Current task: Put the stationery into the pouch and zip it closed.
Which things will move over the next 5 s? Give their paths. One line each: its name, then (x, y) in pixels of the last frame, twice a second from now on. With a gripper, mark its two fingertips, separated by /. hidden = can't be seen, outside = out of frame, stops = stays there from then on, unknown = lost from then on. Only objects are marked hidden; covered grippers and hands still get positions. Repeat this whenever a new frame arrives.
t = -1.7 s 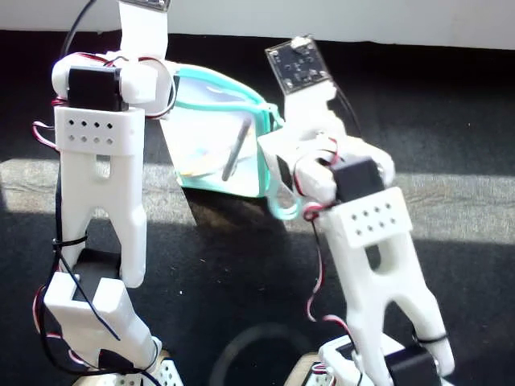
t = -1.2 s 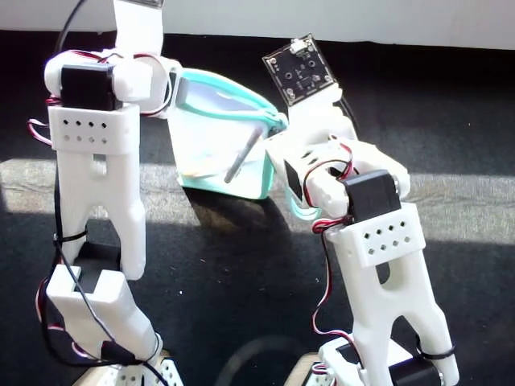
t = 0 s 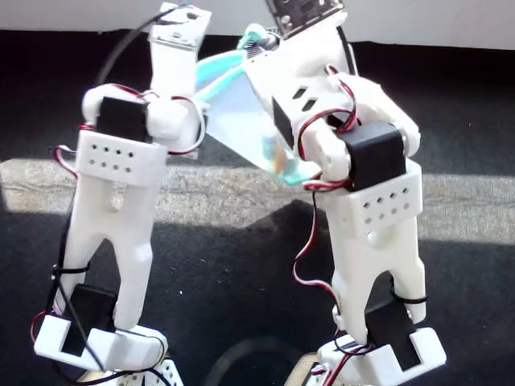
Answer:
translucent pouch with teal zipper: (264, 115) (232, 124) (229, 127) (234, 129) (237, 119) (242, 95) (251, 106) (252, 102) (265, 96) (273, 104) (282, 115)
dark pen with red end: hidden (236, 139) (242, 139) (250, 138) (250, 125) (247, 105) (272, 113) (268, 107) (280, 106) hidden hidden
orange pencil: (278, 149) (233, 151) (230, 152) (237, 153) (238, 143) (236, 119) (260, 134) (250, 133) (269, 112) (280, 85) (289, 94)
white and green glue stick: (270, 138) (226, 142) (223, 145) (231, 147) (231, 142) (233, 115) (253, 129) (245, 128) (262, 114) (265, 115) (280, 134)
left gripper: (175, 118)/(198, 121) (157, 105)/(178, 105) (155, 100)/(183, 102) (159, 98)/(196, 103) (175, 100)/(212, 101) (154, 81)/(197, 77) (179, 81)/(233, 77) (195, 76)/(253, 71) (164, 51)/(217, 43) (147, 46)/(201, 38) (213, 105)/(262, 107)
right gripper: (252, 42)/(267, 35) (242, 45)/(258, 38) (243, 49)/(257, 42) (246, 54)/(259, 47) (244, 45)/(257, 38) (263, 20)/(276, 14) (268, 22)/(281, 16) (272, 21)/(285, 14) (292, 10)/(305, 4) (292, 10)/(305, 4) (298, 6)/(313, 1)

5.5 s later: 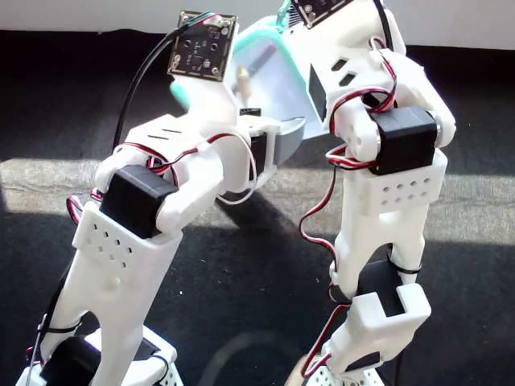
translucent pouch with teal zipper: (254, 90) (270, 111) (286, 131) (309, 150) (304, 150) (244, 160) (244, 169) (259, 176) (260, 179) (264, 183) (274, 170)
dark pen with red end: (254, 66) hidden hidden (282, 145) hidden (212, 146) hidden hidden hidden hidden hidden
orange pencil: (245, 87) hidden hidden (286, 140) hidden (208, 162) (225, 165) (243, 167) (242, 169) (243, 175) hidden
white and green glue stick: hidden hidden hidden (295, 173) hidden (216, 192) (231, 196) (246, 200) (248, 200) (249, 206) hidden
left gripper: (241, 112)/(305, 123) (253, 124)/(305, 138) (264, 136)/(305, 153) (212, 125)/(257, 127) (174, 96)/(218, 97) (150, 64)/(196, 54) (172, 96)/(211, 92) (197, 126)/(231, 129) (199, 98)/(237, 96) (211, 115)/(247, 121) (232, 135)/(266, 150)
right gripper: (294, 10)/(308, 4) (309, 37)/(323, 31) (324, 64)/(339, 59) (326, 67)/(340, 62) (304, 71)/(318, 65) (267, 81)/(283, 74) (258, 95)/(273, 88) (258, 107)/(271, 101) (259, 108)/(272, 102) (262, 111)/(276, 105) (273, 109)/(286, 103)

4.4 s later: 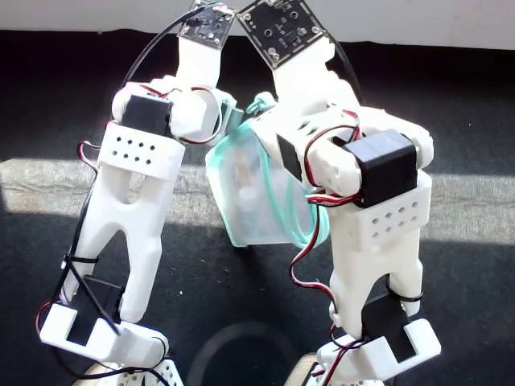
translucent pouch with teal zipper: (262, 185) (272, 173) (282, 161) (276, 170) (265, 184) (258, 179) (271, 140) (271, 120) (286, 133) (298, 128) (298, 137)
dark pen with red end: hidden hidden hidden hidden hidden hidden (300, 145) (301, 118) (296, 125) hidden hidden
orange pencil: (243, 175) hidden hidden hidden hidden hidden (283, 172) (287, 145) (285, 132) hidden hidden
white and green glue stick: (249, 206) hidden hidden hidden hidden hidden (272, 161) (272, 136) (277, 163) hidden hidden
left gripper: (207, 111)/(243, 115) (228, 131)/(262, 144) (248, 150)/(282, 173) (226, 133)/(263, 150) (192, 106)/(234, 113) (164, 86)/(208, 88) (156, 84)/(200, 87) (167, 90)/(212, 95) (221, 115)/(264, 131) (262, 132)/(293, 151) (259, 130)/(294, 145)
right gripper: (260, 112)/(274, 105) (271, 109)/(284, 103) (282, 107)/(295, 101) (289, 118)/(303, 112) (296, 133)/(310, 126) (306, 119)/(321, 112) (304, 67)/(320, 60) (310, 48)/(327, 40) (307, 50)/(324, 43) (302, 64)/(316, 60) (312, 93)/(325, 89)

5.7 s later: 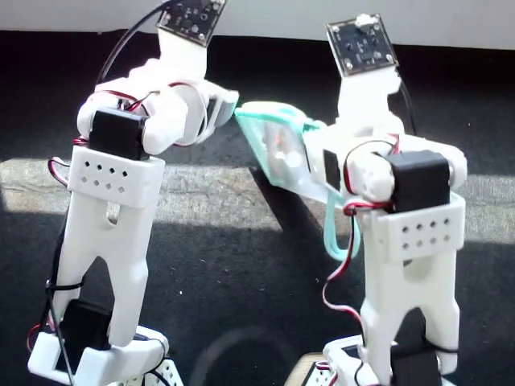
translucent pouch with teal zipper: (288, 150) (289, 154) (290, 157) (291, 158) (286, 157) (273, 155) (260, 152) (249, 148) (246, 142) (245, 136) (234, 141)
left gripper: (196, 93)/(238, 98) (219, 95)/(262, 92) (247, 104)/(289, 94) (269, 121)/(300, 112) (264, 126)/(281, 124) (250, 121)/(263, 118) (235, 116)/(246, 112) (222, 112)/(230, 108) (219, 112)/(227, 107) (218, 111)/(226, 106) (205, 112)/(213, 108)
right gripper: (319, 134)/(332, 130) (324, 159)/(337, 154) (327, 175)/(340, 168) (327, 175)/(340, 169) (326, 182)/(337, 175) (321, 196)/(331, 190) (316, 210)/(325, 204) (308, 222)/(317, 216) (308, 226)/(317, 220) (311, 227)/(320, 221) (310, 217)/(319, 211)

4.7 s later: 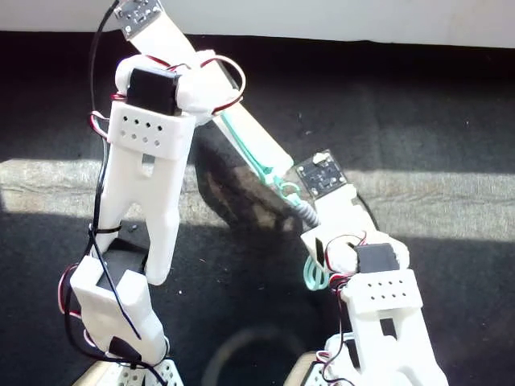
translucent pouch with teal zipper: (244, 133) (227, 147) (210, 160) (222, 175) (244, 206) (250, 202) (247, 192) (245, 185) (246, 183) (249, 183) (251, 184)
white and green glue stick: hidden hidden hidden hidden hidden (235, 201) (254, 202) (264, 203) (267, 204) (268, 207) (270, 209)
left gripper: (216, 109)/(224, 105) (198, 115)/(206, 110) (179, 120)/(187, 116) (188, 131)/(196, 127) (203, 163)/(212, 159) (203, 171)/(215, 166) (218, 168)/(238, 158) (201, 160)/(226, 154) (177, 144)/(201, 161) (217, 163)/(241, 186) (246, 163)/(266, 180)
right gripper: (311, 228)/(320, 221) (309, 210)/(317, 203) (306, 193)/(315, 186) (304, 159)/(314, 151) (305, 142)/(316, 132) (305, 121)/(318, 112) (308, 120)/(322, 111) (309, 119)/(323, 110) (310, 122)/(323, 113) (311, 129)/(323, 121) (311, 132)/(323, 123)

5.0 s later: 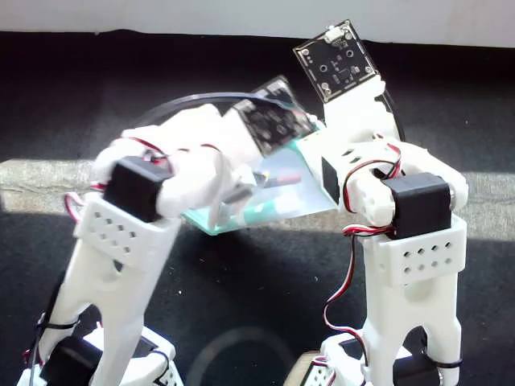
translucent pouch with teal zipper: (251, 184) (251, 184) (241, 184) (256, 189) (282, 197) (284, 195) (286, 194) (285, 186) (301, 146) (280, 143) (314, 135)
dark pen with red end: (246, 187) (249, 184) hidden hidden hidden hidden hidden hidden hidden (274, 175) (322, 159)
orange pencil: (247, 195) hidden hidden hidden hidden hidden hidden hidden hidden (262, 179) (315, 159)
white and green glue stick: (270, 209) (271, 204) (261, 195) (264, 201) (274, 214) hidden hidden hidden (296, 165) (254, 171) (315, 175)
left gripper: (246, 163)/(266, 180) (249, 169)/(266, 185) (235, 172)/(248, 184) (221, 190)/(231, 200) (210, 208)/(218, 218) (203, 192)/(215, 197) (197, 176)/(213, 175) (198, 163)/(217, 158) (190, 127)/(216, 125) (182, 115)/(212, 114) (180, 114)/(212, 113)
right gripper: (311, 132)/(323, 123) (311, 132)/(324, 123) (314, 154)/(326, 146) (315, 172)/(327, 165) (314, 188)/(326, 181) (312, 196)/(324, 191) (309, 205)/(321, 201) (315, 178)/(328, 173) (328, 88)/(350, 82) (323, 65)/(350, 60) (321, 64)/(348, 60)

